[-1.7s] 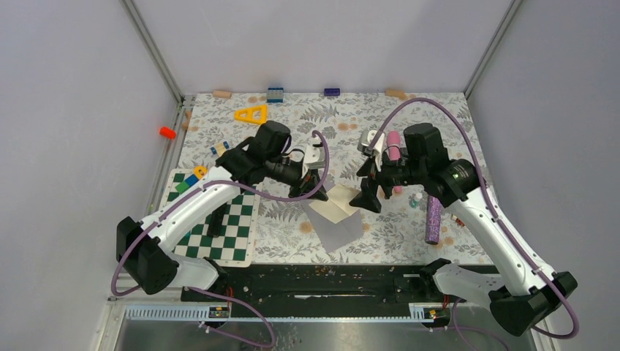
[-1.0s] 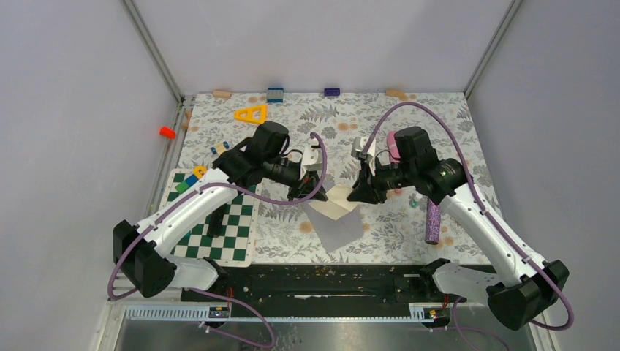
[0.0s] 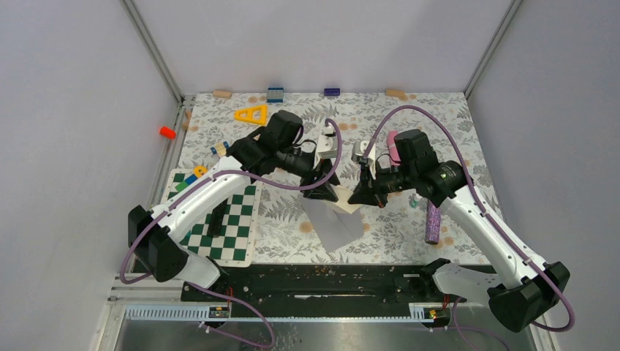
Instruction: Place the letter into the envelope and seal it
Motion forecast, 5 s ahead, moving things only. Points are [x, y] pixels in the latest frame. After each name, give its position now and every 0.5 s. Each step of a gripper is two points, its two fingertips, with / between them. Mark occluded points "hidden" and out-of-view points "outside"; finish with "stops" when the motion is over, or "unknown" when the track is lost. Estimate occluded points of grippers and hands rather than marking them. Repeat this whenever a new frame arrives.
cream folded letter: [344, 200] [343, 200] [343, 199] [347, 197] [348, 194] [349, 192] [346, 193] [346, 192] [348, 190] stops
robot's left gripper: [340, 184]/[338, 198] [342, 187]/[342, 191] [343, 187]/[343, 189] [342, 187]/[342, 191] [341, 189]/[341, 190] [339, 189]/[339, 192] [337, 191]/[337, 192] [334, 192]/[334, 193] [331, 194]/[331, 196] [330, 194]/[330, 196] [332, 178]/[330, 206]
robot's right gripper: [348, 201]/[348, 201] [348, 201]/[348, 201] [349, 201]/[349, 201] [351, 199]/[351, 199] [353, 196]/[353, 196] [355, 194]/[355, 194] [359, 190]/[359, 190] [362, 187]/[362, 187] [365, 185]/[365, 185] [366, 184]/[366, 184] [362, 189]/[362, 189]

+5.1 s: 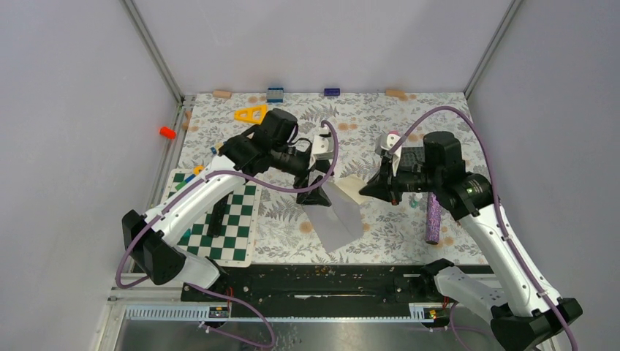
robot's left gripper: [334, 174]/[332, 203] [334, 187]/[333, 192] [332, 192]/[332, 193] [331, 194]/[331, 195] [334, 189]/[334, 190] stops
robot's right gripper: [360, 190]/[360, 190] [356, 193]/[356, 193] [358, 189]/[358, 189] [361, 191]/[372, 164] [361, 198]/[371, 167] [348, 195]/[359, 167] [345, 201]/[354, 172] [355, 193]/[368, 162] [346, 202]/[355, 173] [343, 201]/[347, 183] [344, 198]/[344, 198]

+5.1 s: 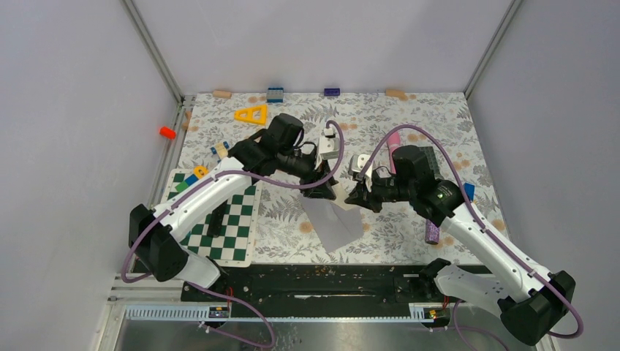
robot's left gripper: [336, 184]/[336, 197] [331, 171]/[332, 200] [337, 191]/[337, 192] [337, 192]/[337, 192] [337, 184]/[337, 203] [340, 194]/[340, 194] [343, 192]/[343, 193] [343, 191]/[343, 193] [341, 185]/[340, 197] stops
robot's right gripper: [345, 200]/[345, 200] [345, 203]/[345, 203] [344, 202]/[344, 202] [343, 203]/[345, 192] [343, 198]/[343, 198] [342, 198]/[342, 198] [342, 198]/[342, 198] [343, 197]/[343, 197] [349, 189]/[349, 189] stops

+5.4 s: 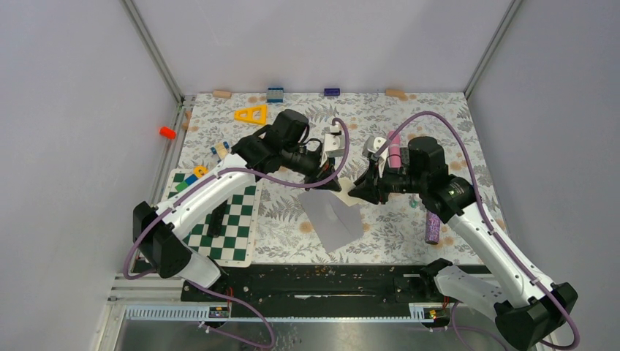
cream folded letter: [345, 192] [349, 193] [350, 194] [348, 196] [345, 194] [343, 192] [340, 188] [338, 185] [337, 183] [337, 170] [335, 156]
robot's left gripper: [342, 188]/[342, 189] [342, 189]/[342, 190] [343, 183]/[343, 198] [344, 190]/[344, 191] [344, 190]/[344, 190] [341, 186]/[341, 186] [337, 182]/[337, 182] [334, 178]/[334, 179] [334, 177]/[334, 177] [333, 170]/[333, 170] [330, 154]/[330, 154]
robot's right gripper: [348, 192]/[350, 187] [347, 185]/[347, 184] [346, 186]/[346, 186] [346, 190]/[346, 187] [348, 191]/[348, 191] [349, 191]/[349, 191] [351, 192]/[351, 192] [352, 194]/[353, 190] [349, 192]/[356, 176] [342, 186]/[348, 172] [338, 170]/[346, 157]

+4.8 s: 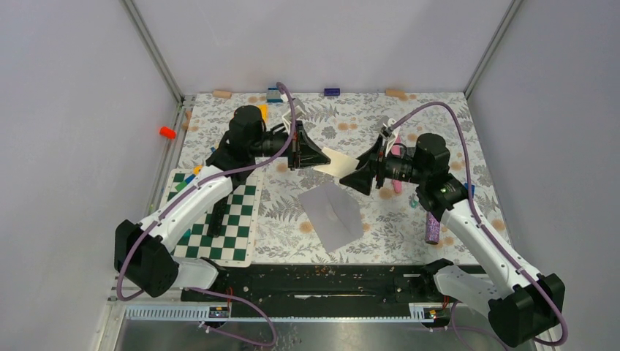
cream folded letter: [336, 163] [335, 147] [329, 136] [329, 136] [317, 131] [323, 136] [327, 144] [331, 158] [338, 177] [341, 189] [339, 183]
robot's left gripper: [330, 159]/[330, 159] [330, 148]/[330, 148] [317, 131]/[318, 131] [320, 130]/[320, 130] [310, 130]/[310, 130] [315, 133]/[315, 133] [318, 135]/[321, 140] [319, 124]/[324, 146] [329, 159]/[331, 186] [333, 169]/[334, 193] [336, 188]/[336, 195]
robot's right gripper: [340, 179]/[348, 164] [334, 159]/[339, 150] [332, 146]/[333, 142] [333, 146]/[335, 141] [335, 144]/[338, 139] [332, 139]/[334, 135] [329, 143]/[329, 143] [335, 157]/[335, 157] [344, 177]/[344, 177] [342, 188]/[342, 188] [342, 195]/[342, 195]

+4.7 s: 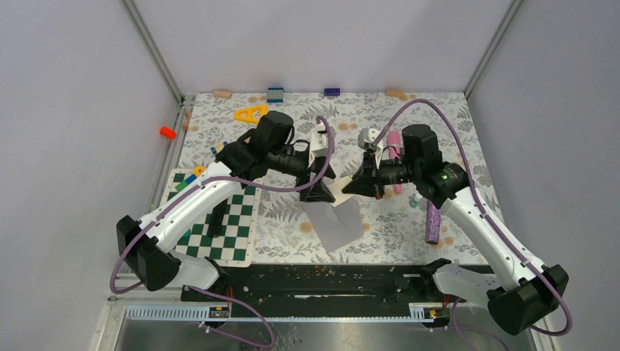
cream folded letter: [341, 191] [338, 178] [336, 164] [331, 150] [327, 144] [328, 143] [328, 145] [334, 151] [347, 174] [353, 193] [350, 199]
robot's left gripper: [335, 177]/[335, 198] [337, 194]/[337, 195] [332, 163]/[333, 163] [325, 153]/[325, 153] [323, 145]/[323, 146] [324, 146]/[324, 146] [324, 146]/[324, 146] [309, 135]/[317, 145] [294, 164]/[308, 184] [298, 185]/[313, 198] [302, 202]/[317, 208]
robot's right gripper: [342, 190]/[342, 190] [342, 197]/[343, 194] [347, 168]/[357, 144] [339, 152]/[348, 140] [338, 151]/[341, 140] [333, 154]/[334, 147] [332, 149]/[332, 149] [339, 155]/[339, 155] [353, 176]/[353, 176] [359, 196]/[359, 196] [353, 200]/[353, 200]

